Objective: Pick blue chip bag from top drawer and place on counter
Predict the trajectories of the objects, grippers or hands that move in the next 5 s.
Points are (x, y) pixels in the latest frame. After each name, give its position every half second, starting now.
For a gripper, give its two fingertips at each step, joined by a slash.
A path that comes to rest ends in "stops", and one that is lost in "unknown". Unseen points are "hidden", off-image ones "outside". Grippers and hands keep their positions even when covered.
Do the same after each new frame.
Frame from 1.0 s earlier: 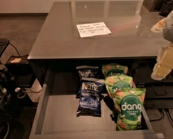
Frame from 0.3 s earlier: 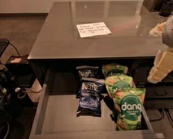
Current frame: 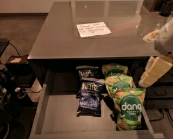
robot gripper: (142, 85)/(144, 39) (126, 94)/(129, 50) (117, 99)/(119, 58) (111, 104)/(112, 65) (103, 104)/(104, 68) (99, 102)/(101, 68) (95, 100)/(97, 68) (95, 100)/(98, 69) (96, 100)/(99, 70) (97, 99)/(99, 73) (96, 95)/(98, 77)

